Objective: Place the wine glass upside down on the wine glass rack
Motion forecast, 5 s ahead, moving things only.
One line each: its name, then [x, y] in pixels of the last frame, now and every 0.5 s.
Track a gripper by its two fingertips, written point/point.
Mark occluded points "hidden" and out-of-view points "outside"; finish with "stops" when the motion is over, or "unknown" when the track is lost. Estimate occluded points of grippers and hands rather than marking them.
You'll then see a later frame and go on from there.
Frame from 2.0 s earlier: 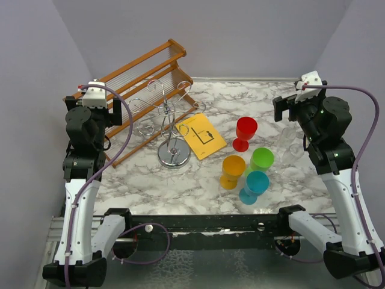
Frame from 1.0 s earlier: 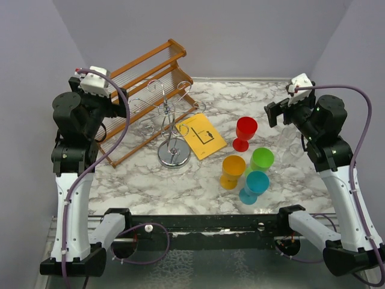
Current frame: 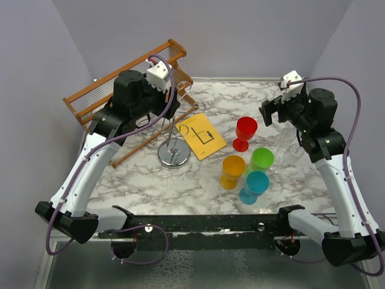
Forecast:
chrome wine glass rack: [170, 123] [170, 123] [173, 123] [176, 119] [179, 118] [181, 117] [182, 118] [180, 119] stops
yellow booklet: [201, 136] [201, 136] [202, 136] [203, 135] [206, 133] [209, 132] stops
robot's left gripper: [165, 95]/[179, 103] [169, 102]/[172, 104] [176, 99]/[178, 101] [182, 94]/[185, 96] [181, 89]/[184, 90] [186, 86]/[188, 88] [188, 88]/[190, 89] [182, 93]/[188, 98] [167, 77]/[187, 90] [157, 72]/[179, 86] [155, 71]/[177, 84]
robot's right gripper: [260, 107]/[283, 94] [259, 109]/[282, 95] [259, 109]/[282, 96] [258, 110]/[281, 96] [258, 110]/[281, 96] [258, 110]/[281, 96] [258, 111]/[280, 96] [252, 119]/[272, 104] [252, 120]/[267, 109] [253, 122]/[260, 117] [252, 123]/[254, 121]

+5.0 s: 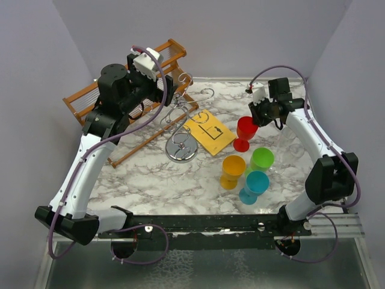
red wine glass: [245, 133] [253, 116] [252, 68] [234, 52] [227, 56] [223, 58] [223, 58] [221, 64] [192, 52] [131, 34] [116, 62]
robot's left gripper: [155, 71]/[177, 84] [149, 57]/[173, 72] [159, 55]/[183, 68] [181, 60]/[198, 68] [184, 57]/[195, 60] [189, 62]/[195, 63] [194, 64]/[196, 65] [194, 63]/[194, 63] [162, 50]/[162, 50] [94, 31]/[94, 32] [76, 46]/[76, 46]
robot's right gripper: [252, 123]/[254, 121] [260, 106]/[261, 105] [265, 58]/[266, 57] [251, 41]/[252, 41] [244, 46]/[245, 46] [241, 49]/[242, 48] [241, 49]/[242, 48] [239, 55]/[245, 50] [239, 63]/[258, 47] [234, 104]/[249, 88] [234, 107]/[250, 90]

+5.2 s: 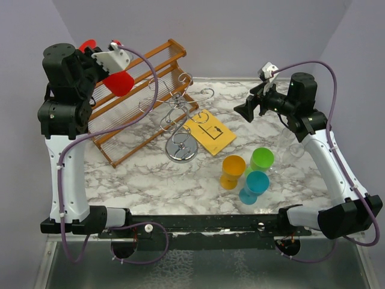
red wine glass: [110, 73] [128, 99] [145, 104] [154, 103] [158, 102] [160, 99] [155, 98] [153, 102] [153, 105] [154, 104] [155, 102]
robot's left gripper: [86, 56]/[86, 56] [119, 80]/[119, 80] [141, 82]/[141, 83] [151, 80]/[151, 81] [156, 79]/[156, 80] [159, 77]/[159, 77] [152, 76]/[152, 76] [150, 81]/[150, 82] [150, 84]/[150, 84] [151, 88]/[151, 90] [151, 89]/[150, 95]
robot's right gripper: [234, 108]/[249, 91] [234, 108]/[249, 91] [234, 108]/[249, 91] [234, 108]/[249, 91] [234, 108]/[249, 91] [234, 109]/[249, 92] [234, 109]/[249, 92] [234, 109]/[249, 92] [236, 108]/[252, 91] [239, 109]/[255, 92] [244, 110]/[262, 94]

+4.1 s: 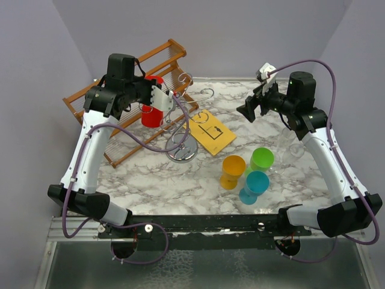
green wine glass: [260, 162] [260, 162] [260, 162] [260, 162] [260, 162] [260, 162] [258, 161] [254, 149] [251, 109] [245, 74] [233, 66]
robot's left gripper: [150, 84]/[150, 85] [151, 89]/[151, 91] [151, 88]/[149, 96] [143, 82]/[141, 97] [131, 69]/[132, 90] [114, 44]/[126, 71] [112, 41]/[127, 68] [110, 39]/[127, 64] [111, 29]/[140, 49] [156, 40]/[178, 54] [179, 54]/[194, 60]
robot's right gripper: [237, 108]/[253, 91] [239, 109]/[255, 92] [246, 111]/[264, 95] [253, 119]/[273, 104] [255, 135]/[268, 119] [260, 149]/[267, 137] [258, 150]/[261, 144] [258, 143]/[258, 142] [257, 99]/[258, 98] [260, 62]/[261, 61] [251, 58]/[252, 57]

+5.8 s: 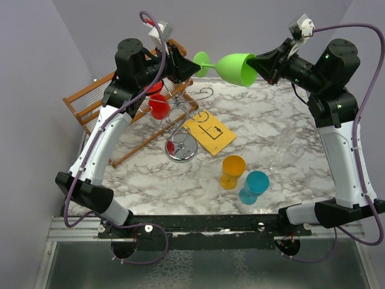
green wine glass: [229, 68] [224, 70] [210, 60] [182, 45] [160, 40] [166, 54] [174, 67] [178, 80] [180, 89] [180, 94] [179, 97]
robot's left gripper: [197, 64]/[199, 65] [198, 65]/[198, 65] [179, 52]/[179, 52] [146, 36]/[147, 36] [132, 31]/[133, 31] [148, 40]/[148, 41] [160, 51]/[160, 51] [167, 62]/[167, 63] [173, 70]/[173, 71] [175, 73]/[175, 73] [177, 77]/[177, 77]
robot's right gripper: [247, 60]/[248, 59] [243, 67]/[249, 61] [245, 75]/[266, 55] [245, 95]/[266, 76] [241, 114]/[259, 96] [242, 117]/[260, 99] stops

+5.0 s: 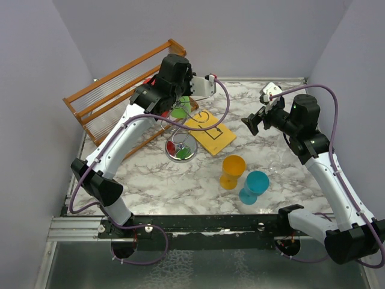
green wine glass: [179, 98] [181, 95] [186, 94] [191, 92] [190, 93] [189, 91] [187, 90] [186, 91] [183, 93] [179, 96] [179, 96]
robot's left gripper: [177, 76]/[177, 77] [181, 75]/[181, 76] [185, 72]/[185, 73] [188, 72]/[188, 72] [185, 72]/[185, 73] [184, 69]/[184, 69] [181, 72]/[181, 73] [180, 72]/[180, 73] [178, 75]/[178, 75] [176, 76]/[176, 77] [176, 77]/[176, 78]

